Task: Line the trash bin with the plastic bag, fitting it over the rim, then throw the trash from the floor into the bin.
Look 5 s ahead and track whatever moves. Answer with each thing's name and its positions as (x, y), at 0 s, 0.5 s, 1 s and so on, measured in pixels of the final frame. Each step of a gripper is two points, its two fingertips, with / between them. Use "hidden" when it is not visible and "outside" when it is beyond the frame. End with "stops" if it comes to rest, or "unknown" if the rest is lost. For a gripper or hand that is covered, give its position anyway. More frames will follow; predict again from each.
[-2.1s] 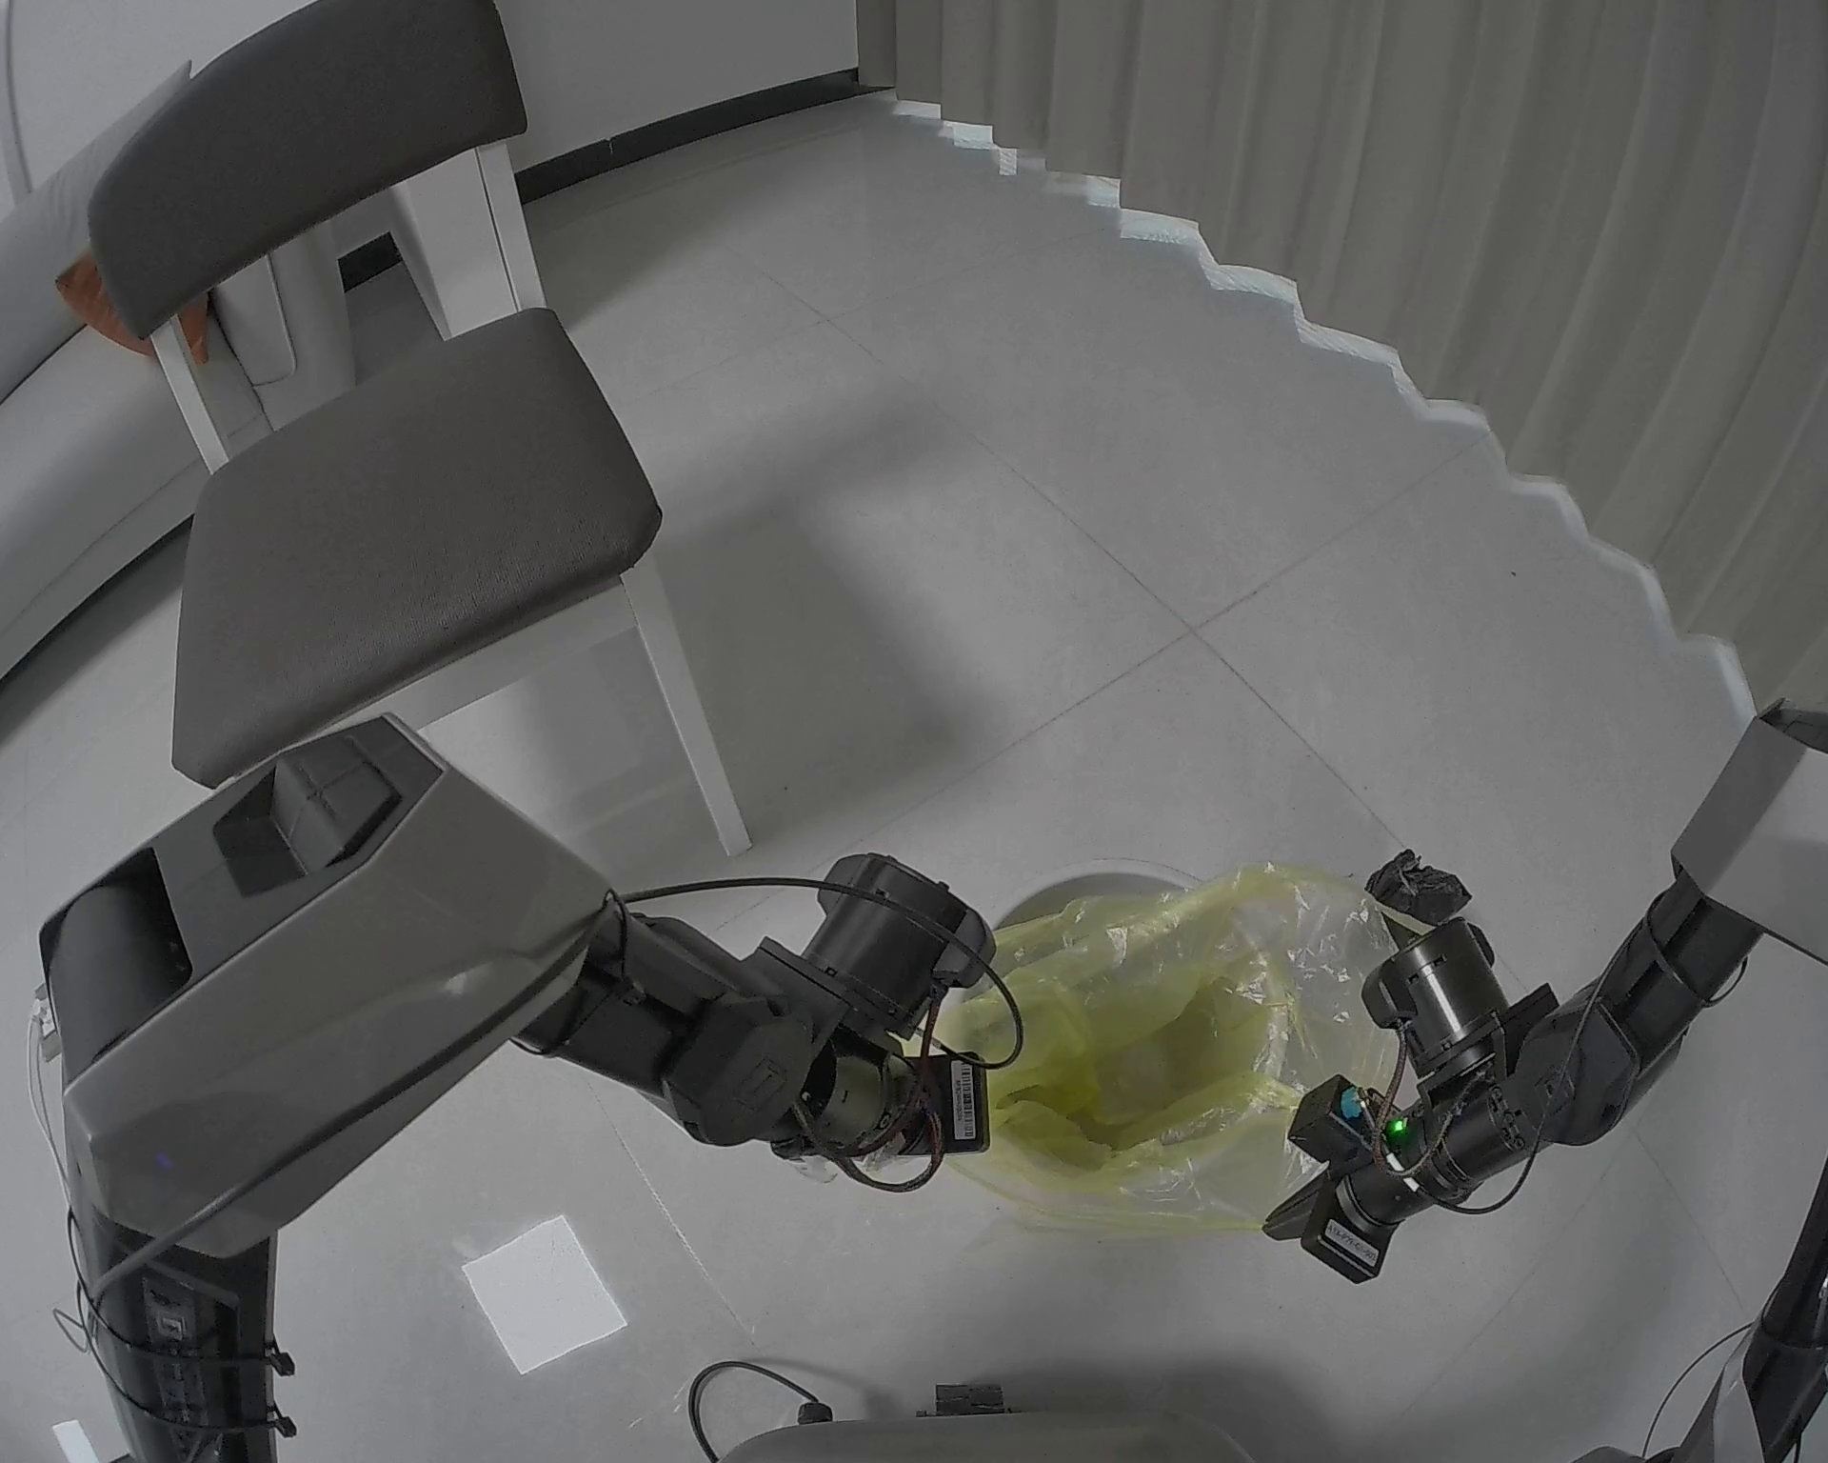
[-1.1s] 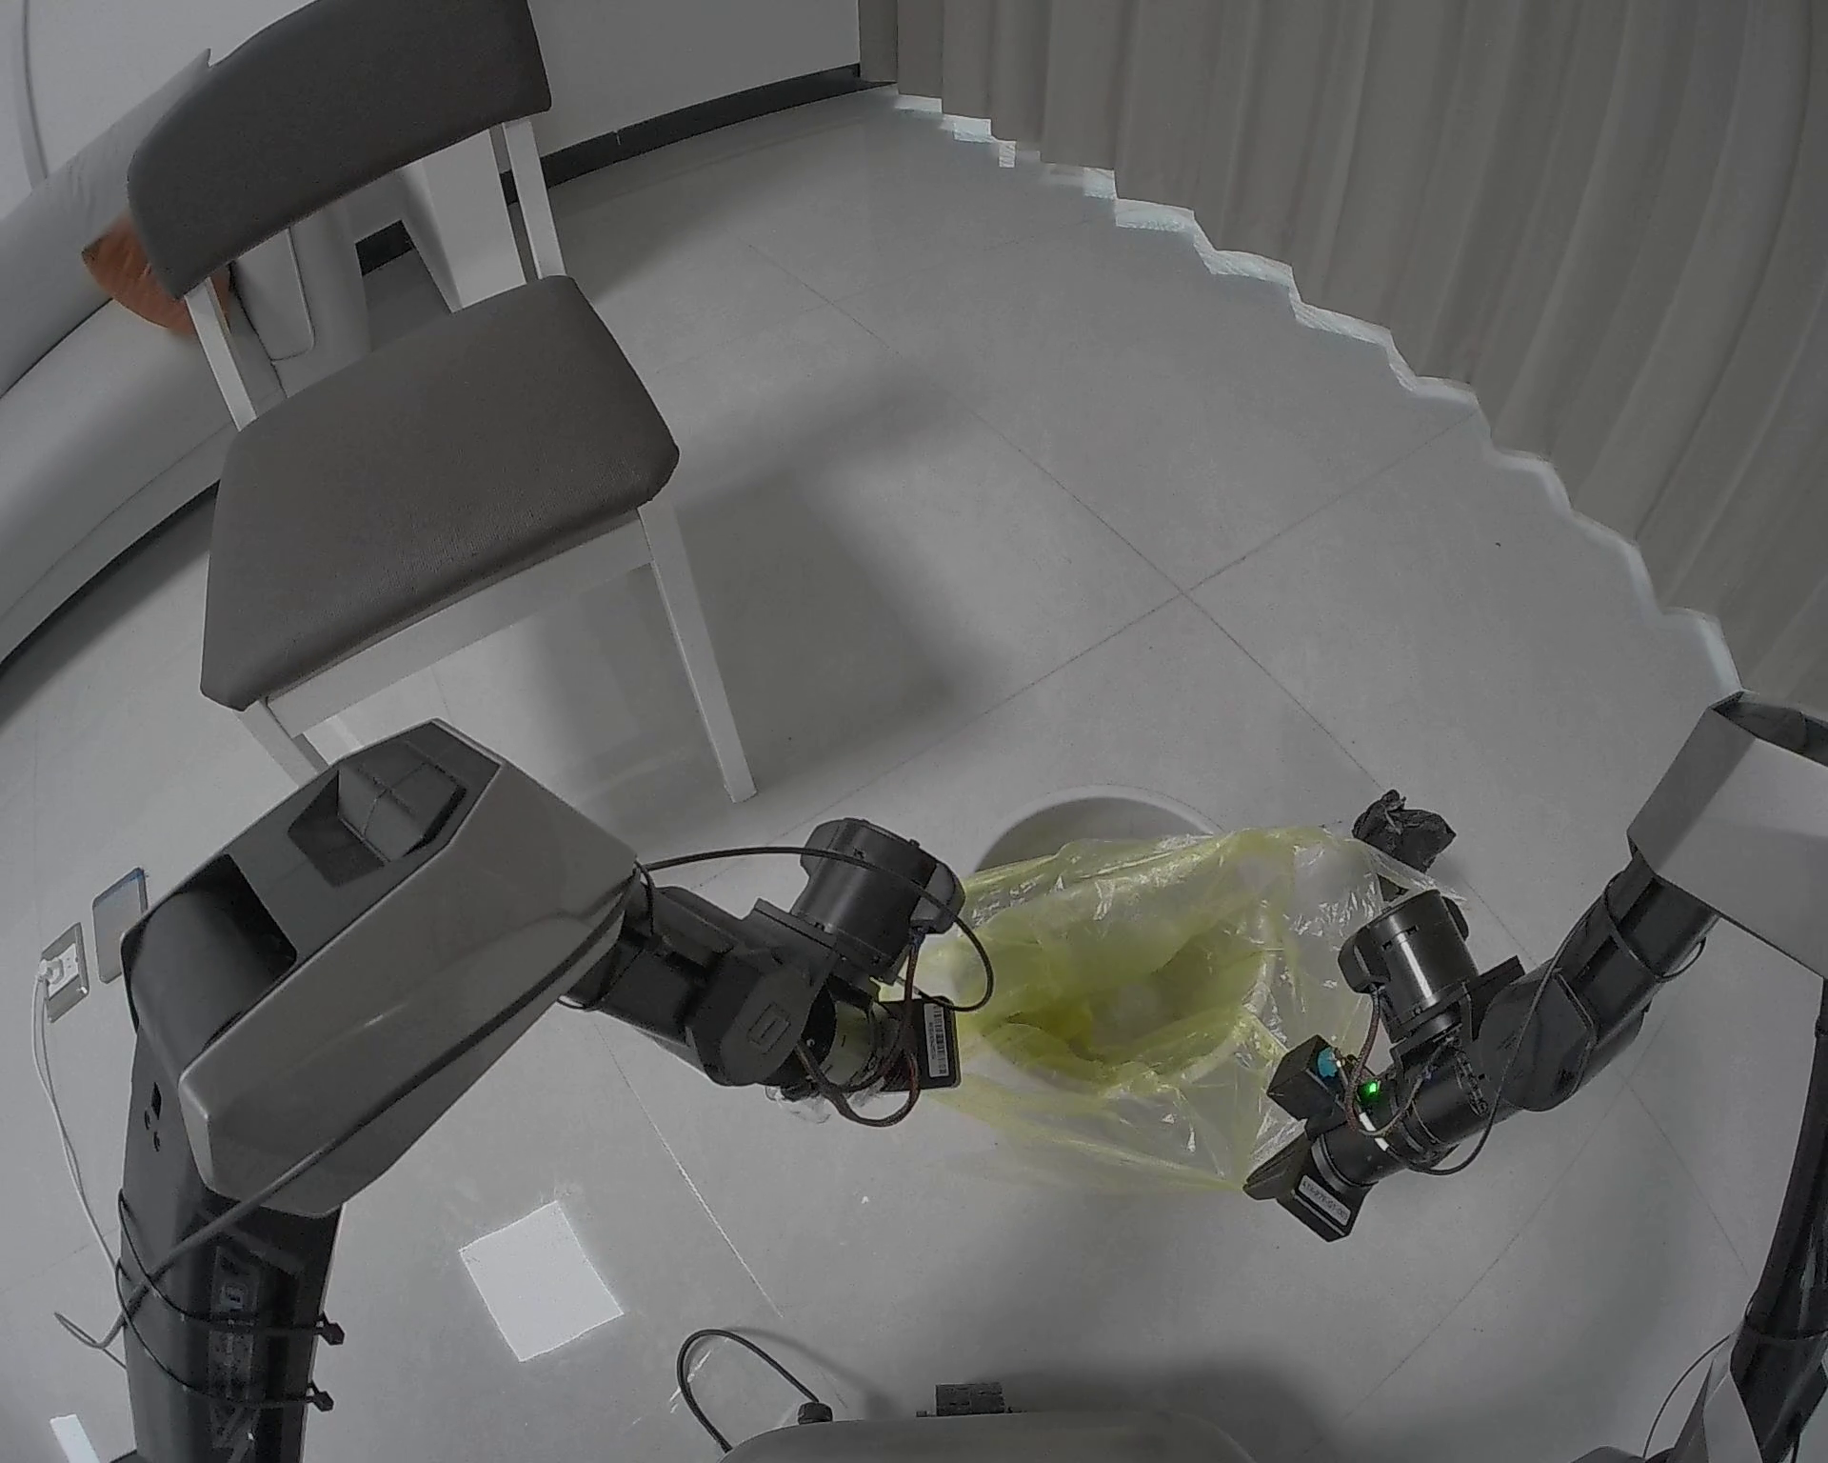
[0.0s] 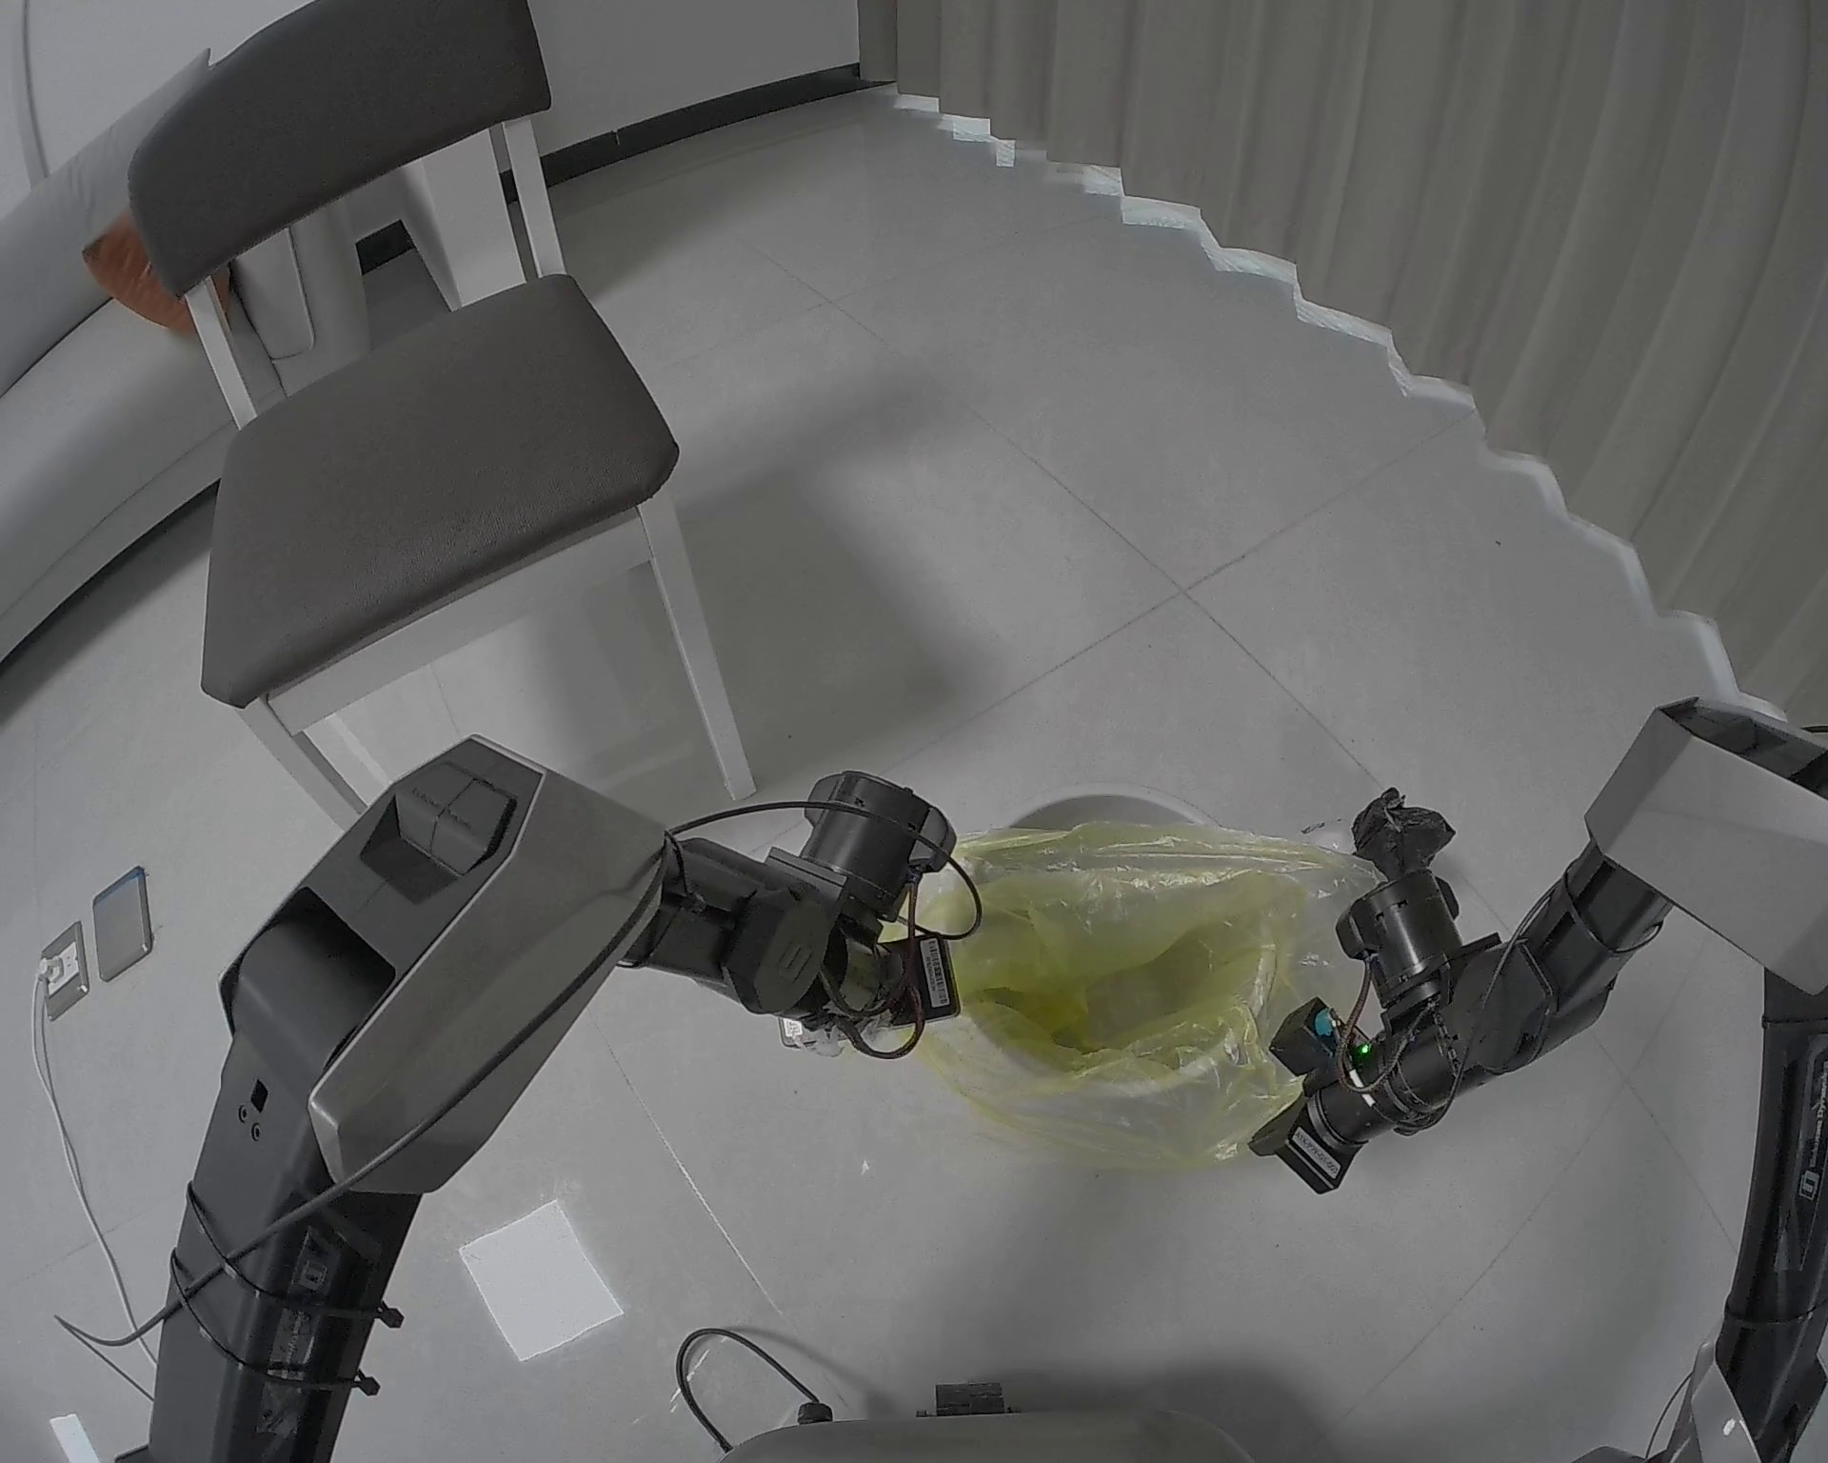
robot's left gripper: (897, 1007)/(909, 1005) (807, 1026)/(938, 994) (750, 1072)/(884, 1044) (795, 1018)/(924, 994) (793, 1017)/(918, 991) (777, 975)/(903, 933) (814, 1003)/(941, 951) (818, 1039)/(948, 977) (783, 993)/(931, 939) (788, 970)/(965, 933) (847, 903)/(1036, 873)
robot's right gripper: (1256, 1146)/(1259, 1142) (1227, 1197)/(1289, 1102) (1230, 1200)/(1292, 1104) (1231, 1199)/(1293, 1102) (1232, 1194)/(1296, 1098) (1236, 1199)/(1300, 1102) (1242, 1202)/(1306, 1104) (1245, 1205)/(1310, 1106) (1274, 1199)/(1340, 1095) (1314, 1202)/(1380, 1093) (1328, 1188)/(1394, 1079)

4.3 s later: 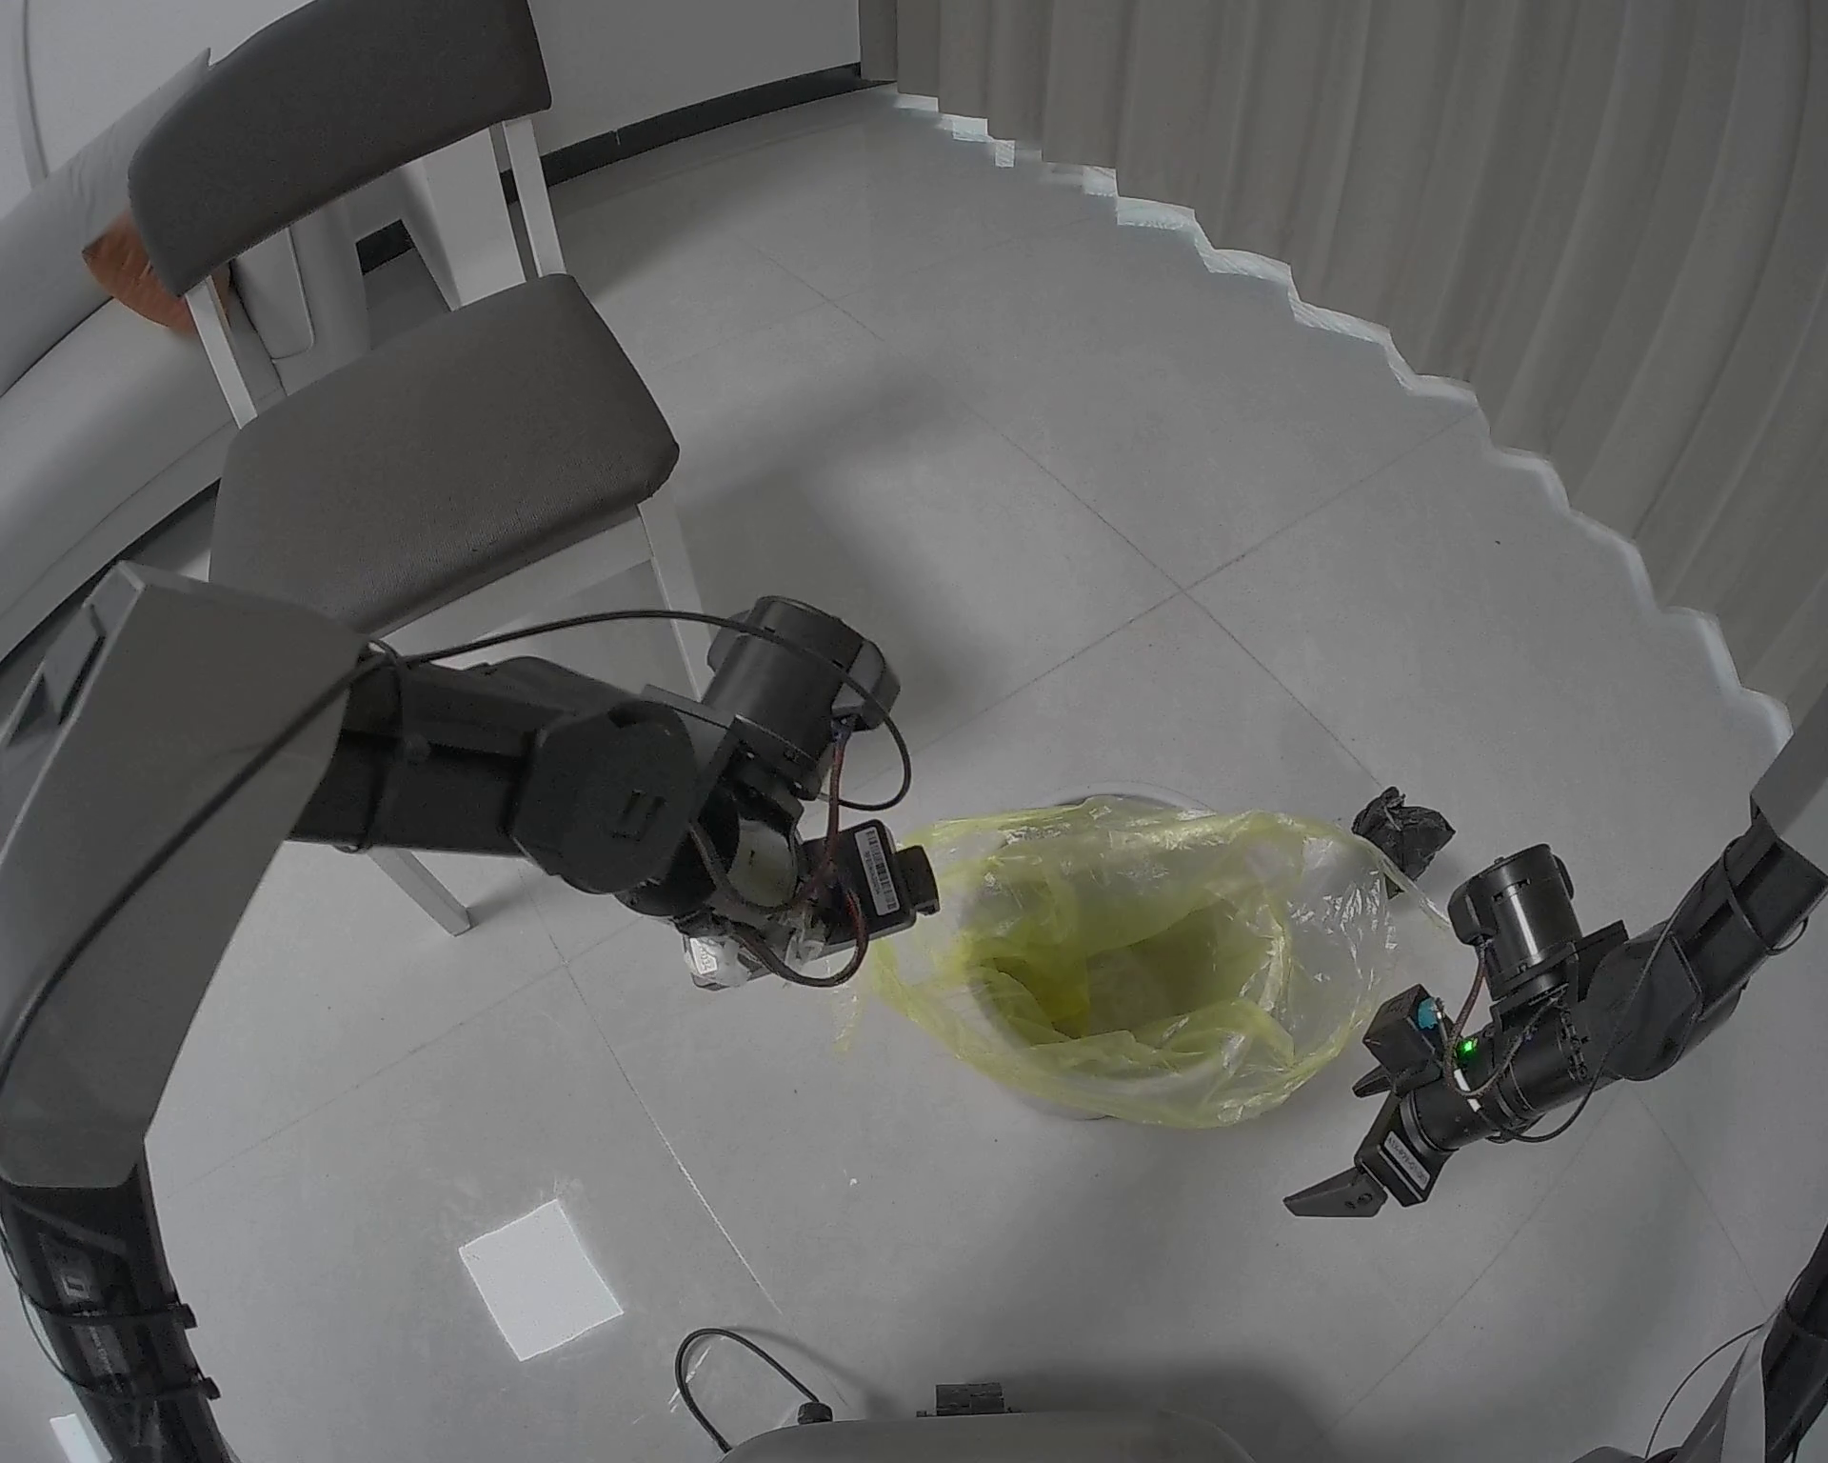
yellow plastic bag: (1134, 963) (1135, 967) (1136, 971) (1137, 974) (1137, 1049) (1137, 1109) stops
white round trash bin: (1120, 957) (1121, 960) (1122, 963) (1123, 966) (1130, 1033) (1137, 1086) stops
robot's left gripper: (768, 964)/(929, 916) (826, 918)/(1016, 889) (857, 891)/(1051, 858) (868, 923)/(1057, 873) (840, 965)/(1025, 949) (814, 903)/(966, 921) (823, 910)/(962, 922) (836, 930)/(971, 943) (836, 938)/(962, 948) (874, 989)/(992, 997) (874, 1012)/(990, 1018)
robot's right gripper: (1295, 1200)/(1361, 1092) (1327, 1194)/(1393, 1085) (1328, 1187)/(1395, 1077) (1328, 1133)/(1398, 1025) (1326, 1077)/(1396, 971) (1323, 1001)/(1385, 904) (1295, 998)/(1351, 906) (1288, 1017)/(1338, 935) (1304, 979)/(1307, 974) stops

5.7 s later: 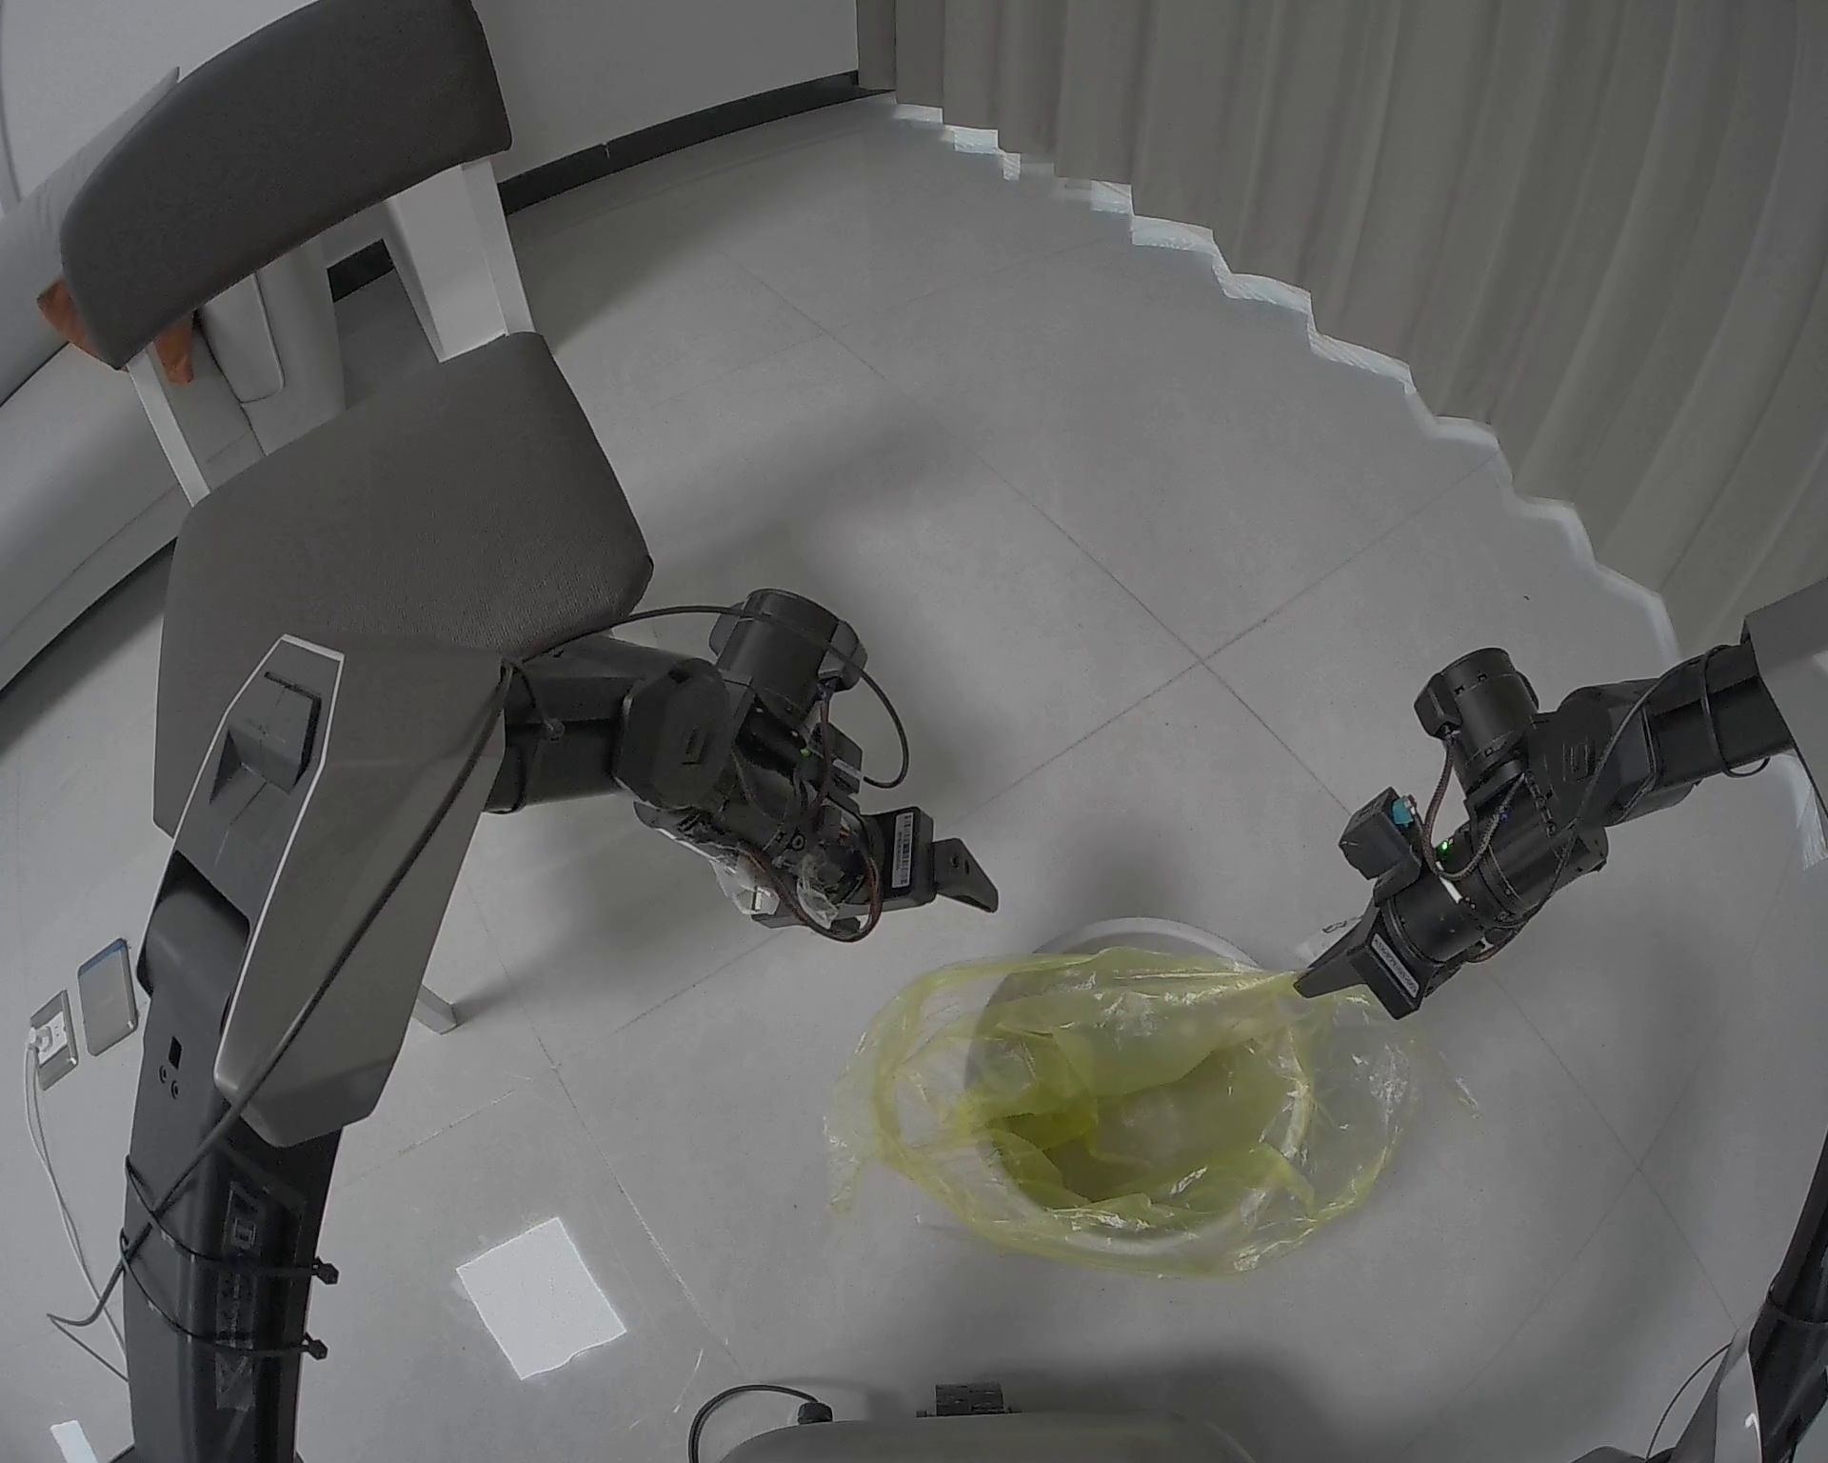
yellow plastic bag: (1131, 1106) (1137, 1129) (1140, 1172) (1138, 1167) (1137, 1162) (1137, 1160) (1138, 1158) (1142, 1148) (1145, 1137) (1140, 1127) (1134, 1117)
white round trash bin: (1137, 1086) (1140, 1117) (1145, 1166) (1145, 1161) (1145, 1154) stops
robot's left gripper: (864, 919)/(996, 897) (889, 907)/(1025, 887) (873, 975)/(1002, 983) (915, 1017)/(1036, 1029) (935, 1023)/(1059, 1029) (953, 1038)/(1079, 1043) (993, 1024)/(1000, 1024) (990, 989)/(996, 989) (979, 970)/(986, 970) (953, 924)/(959, 923) (953, 929)/(959, 929)

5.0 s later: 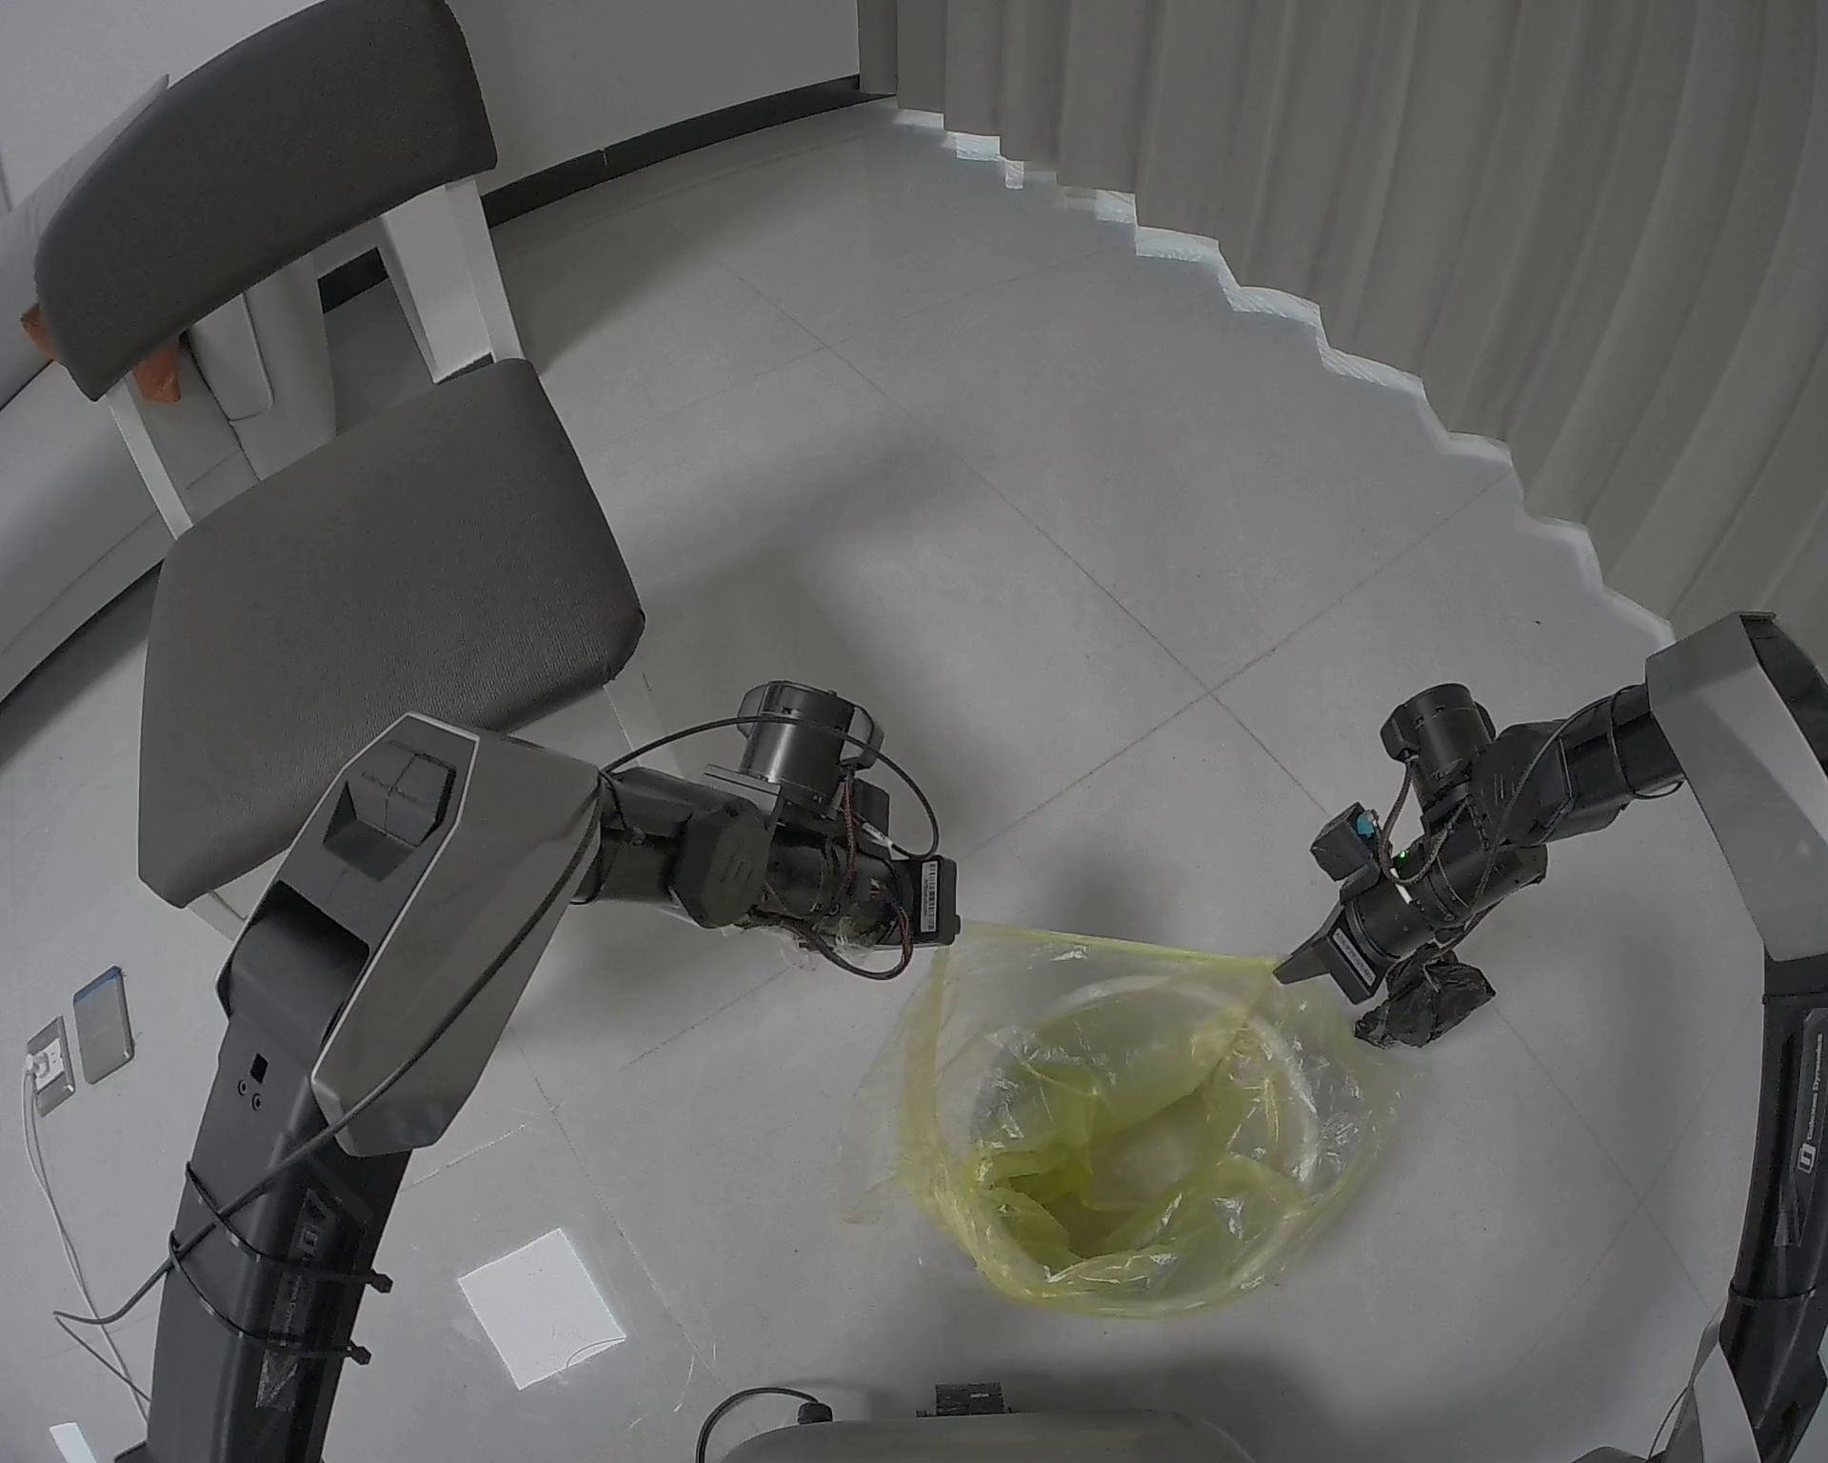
yellow plastic bag: (1134, 1117) (1136, 1133) (1132, 1139) (1123, 1145) (1126, 1143) (1128, 1140) (1128, 1140) (1128, 1140) (1128, 1140) (1127, 1129) (1123, 1073)
white round trash bin: (1145, 1143) (1142, 1142) (1137, 1142) (1130, 1148) (1139, 1144) (1148, 1140) (1148, 1140) (1148, 1140) (1148, 1140) (1147, 1129) (1139, 1072)
robot's left gripper: (953, 929)/(959, 929) (955, 959)/(961, 959) (958, 984)/(963, 984) (963, 984)/(968, 984) (946, 982)/(951, 981) (899, 972)/(1003, 939) (839, 1011)/(957, 987) (805, 988)/(931, 965) (831, 1044)/(960, 1029) (804, 1043)/(939, 1028) (784, 1023)/(920, 1006)
robot's right gripper: (1283, 977)/(1286, 973) (1278, 1014)/(1280, 1010) (1265, 1040)/(1268, 1037) (1244, 1067)/(1297, 998) (1273, 1048)/(1327, 979) (1307, 1036)/(1362, 970) (1338, 1034)/(1393, 968) (1373, 1041)/(1428, 971) (1394, 1096)/(1448, 1020) (1402, 1094)/(1457, 1015) (1408, 1088)/(1463, 1007)

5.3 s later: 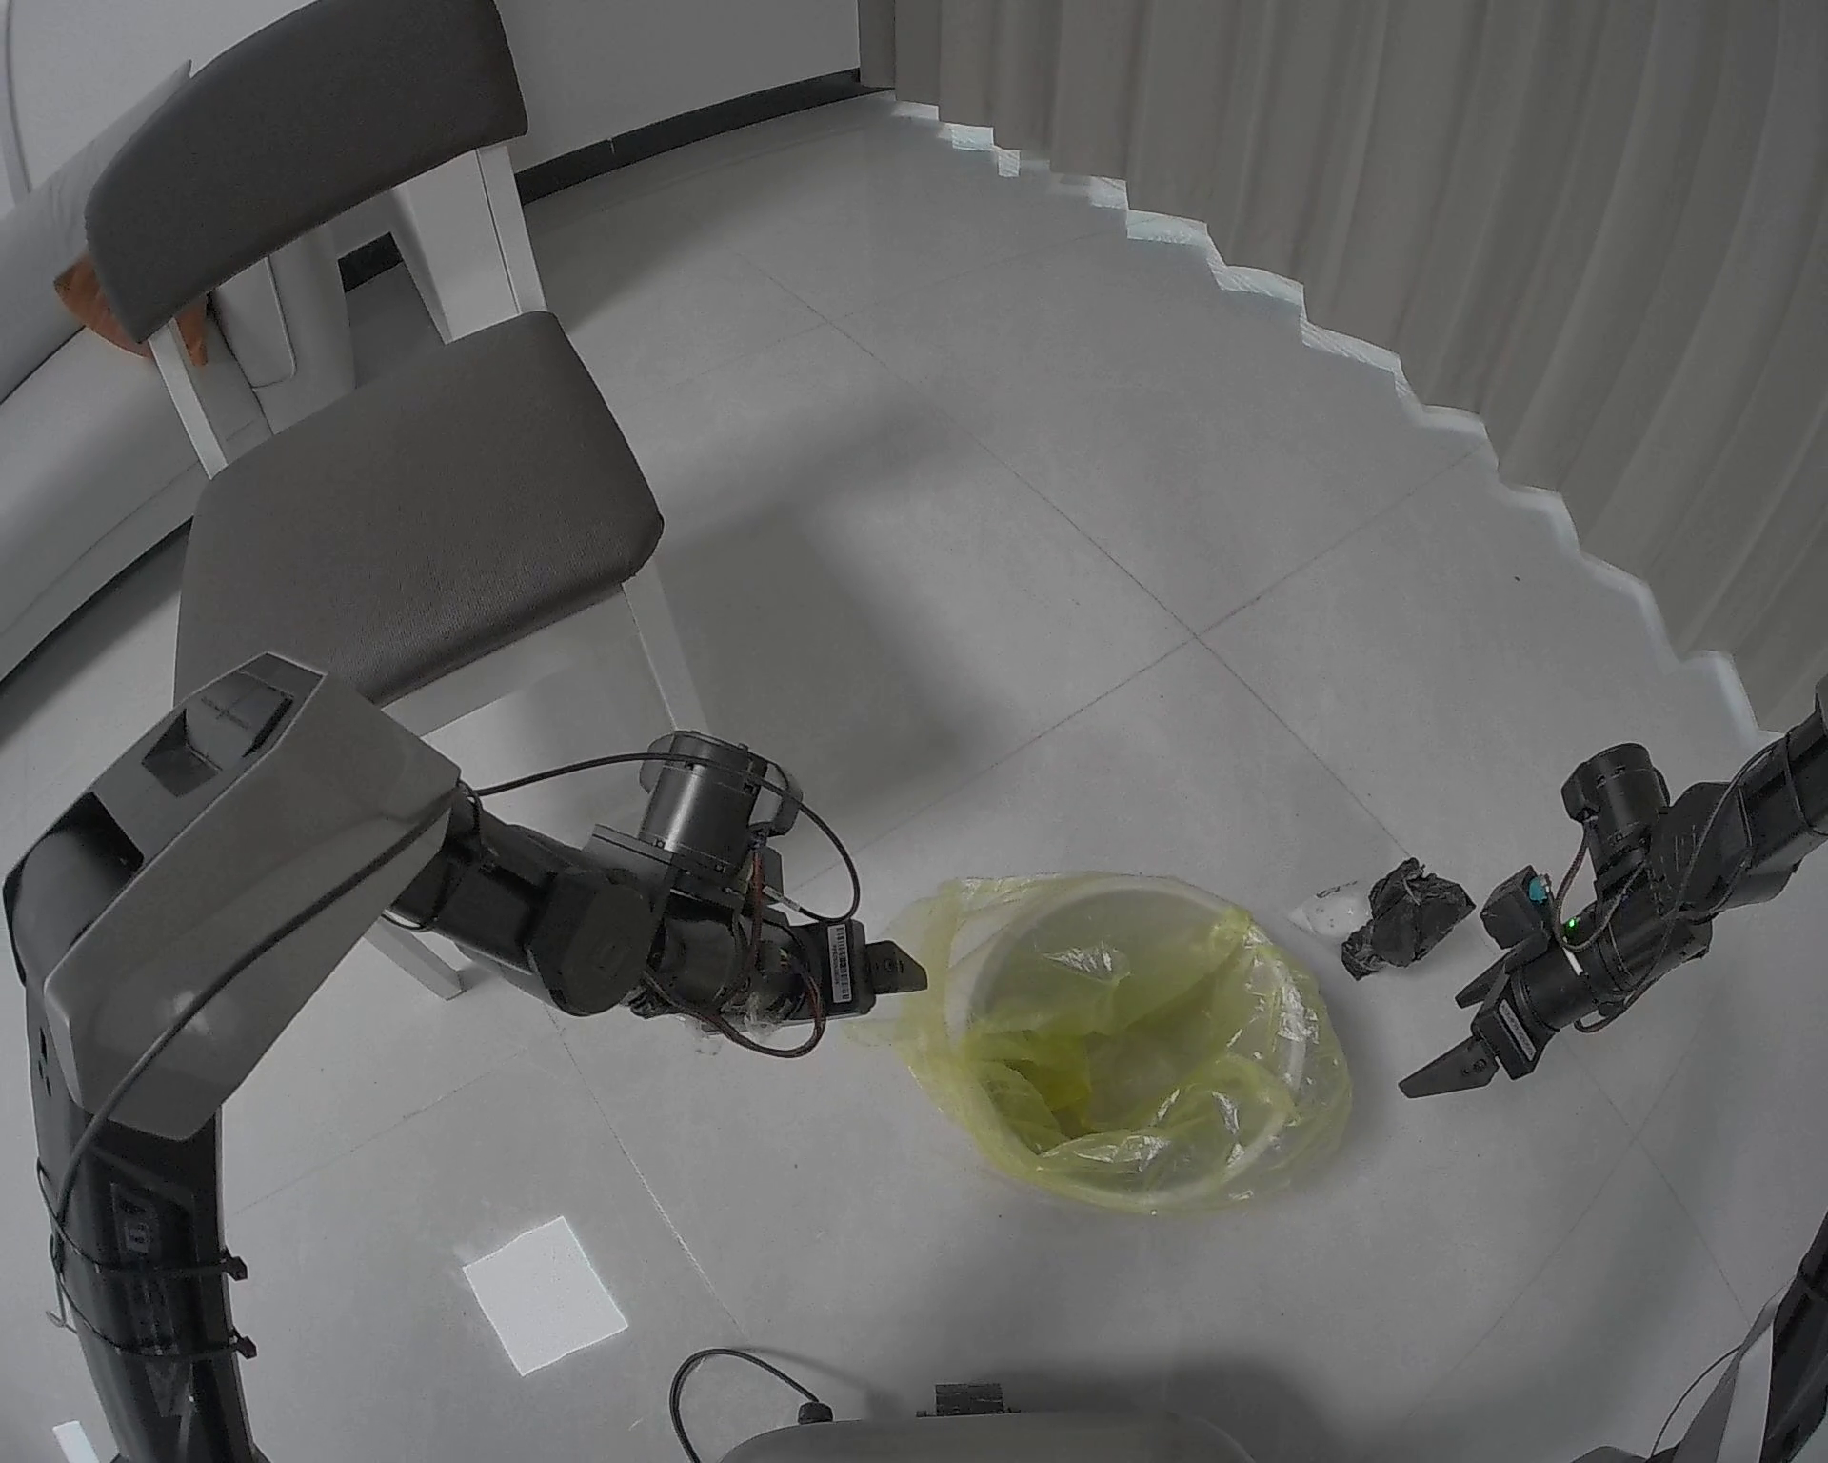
robot's left gripper: (792, 1002)/(923, 983) (831, 987)/(957, 967) (865, 998)/(969, 979) (915, 999)/(922, 998) (936, 1030)/(942, 1030) (948, 1035)/(954, 1035) stops
robot's right gripper: (1408, 1084)/(1464, 1003) (1410, 1077)/(1465, 997) (1411, 1078)/(1467, 998) (1407, 1072)/(1463, 992) (1393, 1073)/(1448, 999) (1374, 1061)/(1429, 989) (1335, 1031)/(1391, 970) (1316, 1038)/(1371, 978) (1337, 984)/(1392, 931) (1302, 1007)/(1356, 953) (1296, 1029)/(1350, 977)

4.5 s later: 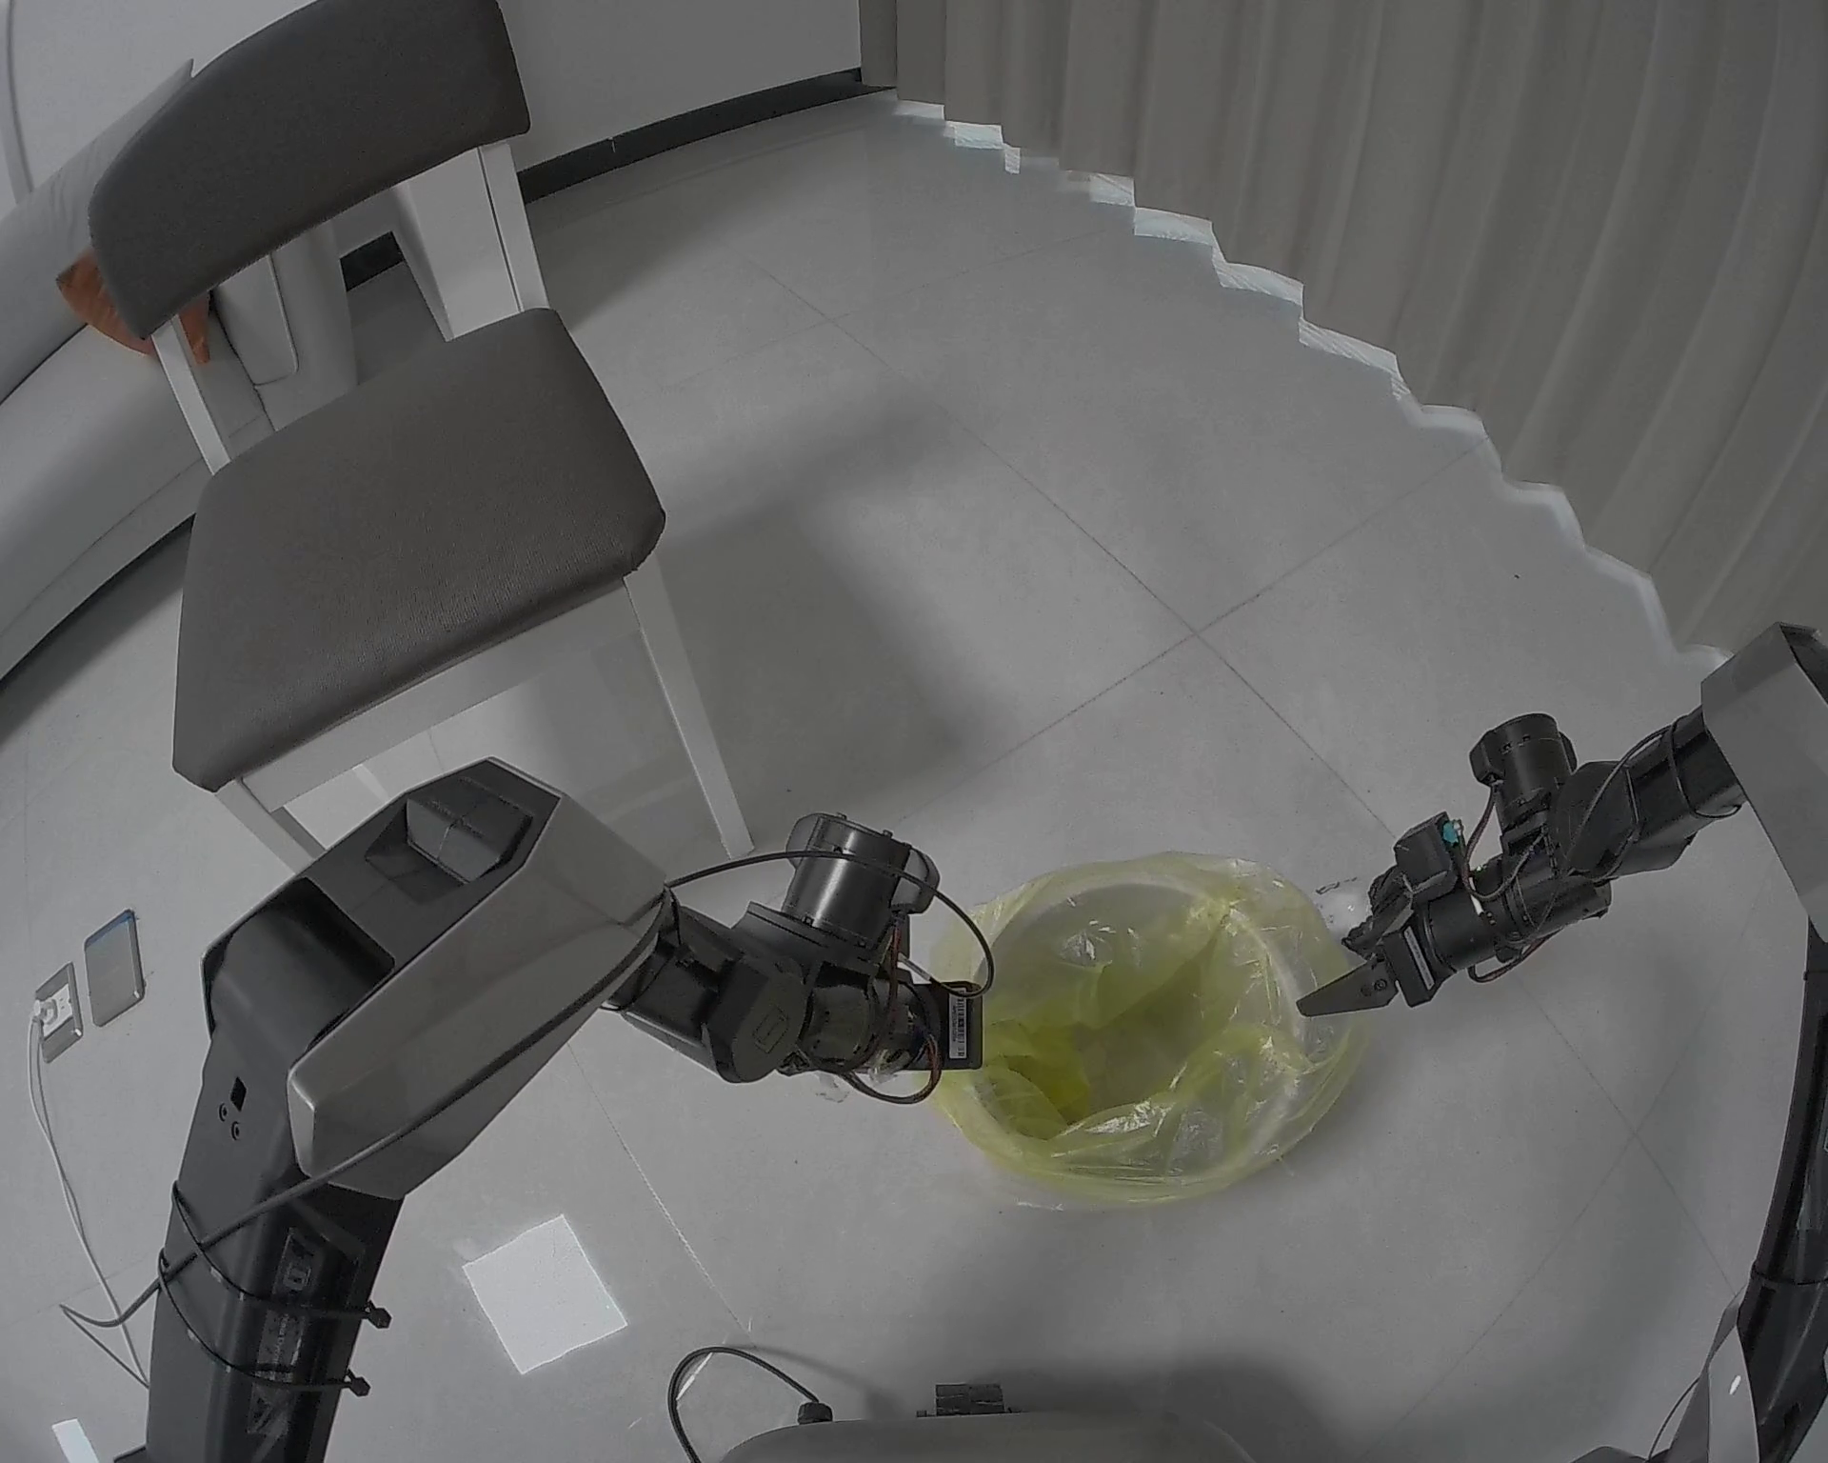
robot's left gripper: (959, 1038)/(965, 1037) (961, 1040)/(967, 1040) (960, 1046)/(967, 1046) (961, 1044)/(967, 1044) (946, 1076)/(952, 1077) (944, 1060)/(950, 1061) (951, 1076)/(958, 1077) (949, 1090)/(955, 1091) (901, 1082)/(1003, 1092) (871, 1081)/(995, 1095) (844, 1092)/(971, 1111)
robot's right gripper: (1302, 1007)/(1356, 953) (1296, 1029)/(1350, 977) (1301, 1032)/(1350, 983) (1330, 1013)/(1333, 1010) (1320, 1039)/(1322, 1037) (1302, 1051)/(1304, 1049) (1293, 1060)/(1296, 1057) (1287, 1068)/(1289, 1065) (1269, 1089)/(1311, 1043) (1286, 1077)/(1337, 1021) (1356, 1085)/(1405, 1032)

